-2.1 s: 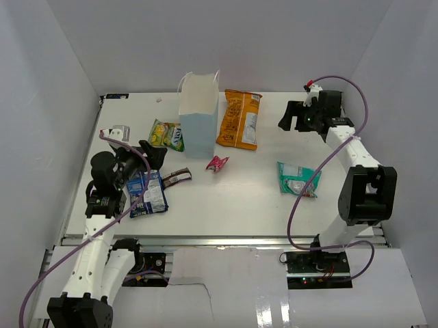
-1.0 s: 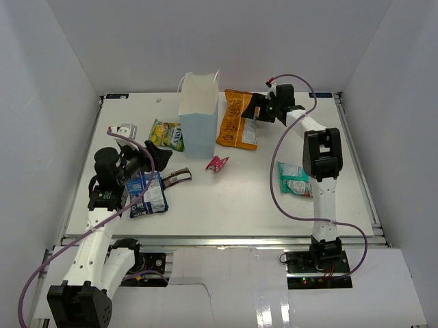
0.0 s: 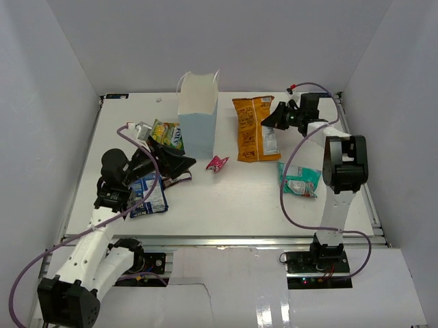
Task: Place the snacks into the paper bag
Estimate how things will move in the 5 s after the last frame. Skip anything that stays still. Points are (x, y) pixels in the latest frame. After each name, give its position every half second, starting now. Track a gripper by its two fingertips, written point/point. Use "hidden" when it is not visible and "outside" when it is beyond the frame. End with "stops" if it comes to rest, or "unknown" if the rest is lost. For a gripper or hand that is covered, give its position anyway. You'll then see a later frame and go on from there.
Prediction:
orange chip bag: (257, 129) (261, 137) (259, 150) (257, 158) (254, 157) (233, 140) (203, 70) (188, 44) (192, 59) (198, 71) (197, 105)
robot's left gripper: (185, 151)/(195, 160) (218, 152)/(230, 159) (227, 145)/(241, 156) (234, 142)/(247, 154) (243, 147)/(245, 149) (227, 137)/(227, 137) (188, 55)/(188, 55) (178, 33)/(178, 33) (191, 53)/(191, 53) (193, 62)/(193, 62) (189, 82)/(205, 83)
robot's right gripper: (261, 123)/(261, 123) (267, 134)/(268, 134) (268, 150)/(268, 150) (266, 157)/(267, 156) (262, 158)/(263, 158) (263, 159)/(267, 143) (272, 156)/(279, 143) (272, 157)/(280, 144) (272, 156)/(280, 144) (271, 157)/(280, 145) (271, 165)/(277, 151)

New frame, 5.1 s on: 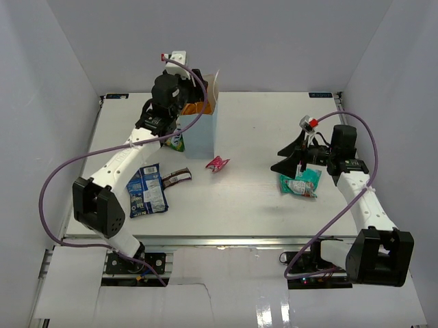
teal snack packet: (298, 180) (298, 180) (298, 180) (298, 180) (295, 183) (276, 171) (239, 132) (192, 82) (192, 79) (204, 101) (211, 111)
robot's left gripper: (189, 81)/(206, 82) (168, 91)/(192, 96) (174, 170)/(191, 171) (185, 185)/(197, 177) (195, 185)/(203, 177) (189, 181)/(200, 176) (175, 165)/(190, 165) (172, 167)/(187, 166) (167, 168)/(184, 168) (166, 168)/(183, 167) (158, 161)/(176, 152)
robot's right gripper: (271, 167)/(277, 153) (277, 176)/(284, 158) (296, 187)/(305, 168) (295, 194)/(303, 176) (297, 183)/(298, 180) (283, 179)/(284, 176) (240, 137)/(240, 134) (192, 84)/(194, 82) (196, 84)/(198, 83) (198, 98)/(208, 92) (203, 107)/(212, 87)

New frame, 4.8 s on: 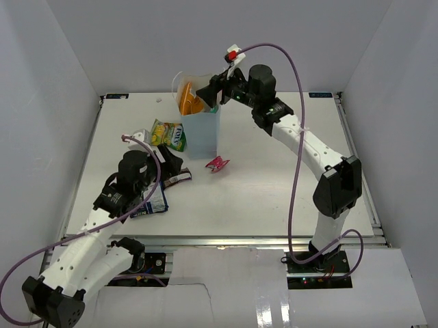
yellow-green candy packet: (167, 135) (167, 135) (167, 135) (168, 135) (168, 134) (142, 116) (151, 78) (179, 73) (199, 82) (203, 91) hidden
robot's left gripper: (163, 164)/(181, 159) (147, 156)/(161, 141) (155, 155)/(163, 139) (158, 149)/(166, 134) (161, 141)/(162, 139) (141, 126)/(141, 126) (134, 82)/(134, 82) (176, 66)/(176, 66) (193, 86)/(193, 86) (196, 92)/(196, 92) (199, 99)/(210, 102)
robot's right gripper: (196, 92)/(209, 81) (233, 155)/(238, 132) (262, 170)/(266, 152) (263, 171)/(266, 153) (263, 170)/(266, 153) (267, 168)/(271, 152) (268, 169)/(272, 152) stops

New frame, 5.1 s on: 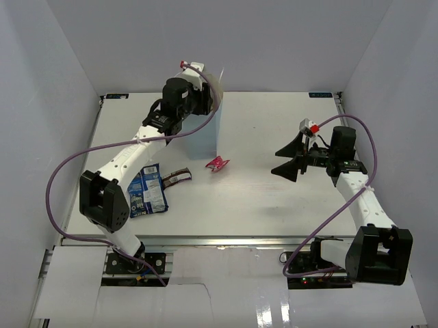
small pink candy packet: (217, 164) (217, 164) hidden hidden (197, 100) (198, 79) (211, 96) (216, 100) stops
dark blue chip bag: (146, 191) (146, 191) (146, 191) (146, 191) (146, 191) (146, 191) (146, 191) (146, 191) (146, 192) (144, 190) (156, 151)
robot's left gripper: (200, 97)/(213, 100) (161, 126)/(182, 133) (154, 167)/(174, 168) (149, 166)/(169, 166) (149, 167)/(169, 166) (147, 167)/(167, 166) (146, 168)/(166, 166) (151, 173)/(169, 169) (146, 181)/(160, 177) (147, 179)/(147, 179) (146, 142)/(146, 142)
robot's right gripper: (271, 170)/(275, 154) (240, 202)/(231, 179) (221, 178)/(215, 162) (219, 174)/(219, 173) (202, 128)/(202, 127) (198, 82)/(199, 82) (196, 90)/(214, 79) (228, 170)/(235, 144) (246, 190)/(251, 166) (248, 188)/(253, 164) (251, 186)/(257, 162)

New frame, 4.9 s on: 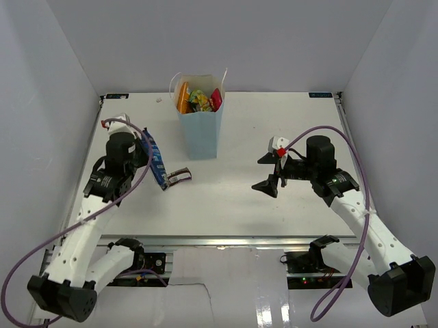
dark blue chip bag: (154, 159) (170, 109) (193, 95) (206, 91) (203, 101) stops
brown chocolate bar: (175, 178) (175, 178) (175, 178) (175, 178) (175, 178) (175, 178) (175, 178) (175, 178) (175, 178) (175, 178) (178, 165)
robot's left gripper: (146, 149)/(146, 149) (162, 92)/(162, 92) (192, 47)/(192, 47) (199, 85)/(199, 85) (190, 97)/(190, 97) (192, 100)/(199, 98) (182, 75)/(198, 75) (161, 158)/(176, 154) (167, 173)/(182, 175) (167, 176)/(179, 183) (173, 178)/(173, 178)
robot's right gripper: (251, 186)/(257, 162) (251, 185)/(257, 162) (253, 182)/(260, 160) (254, 181)/(262, 159) (254, 181)/(261, 160) (254, 181)/(261, 160) (255, 181)/(262, 160) (261, 176)/(270, 155) stops

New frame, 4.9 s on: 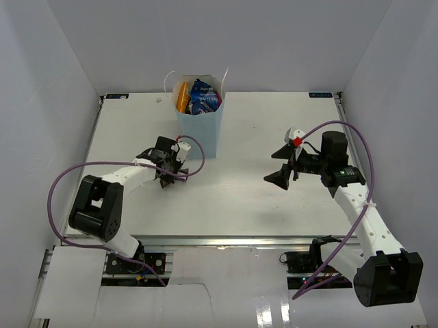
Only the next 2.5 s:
brown chocolate bar: (174, 178) (191, 120) (204, 92) (207, 98) (209, 102) (209, 102)
robot's left gripper: (172, 178)/(172, 178) (191, 151)/(191, 151) (206, 85)/(206, 85) (202, 104)/(213, 104) (176, 102)/(198, 108) (163, 162)/(183, 173)
robot's right gripper: (263, 177)/(271, 156) (266, 176)/(273, 155) (269, 173)/(277, 154) (269, 173)/(278, 154) (277, 167)/(288, 150) (294, 161)/(315, 154)

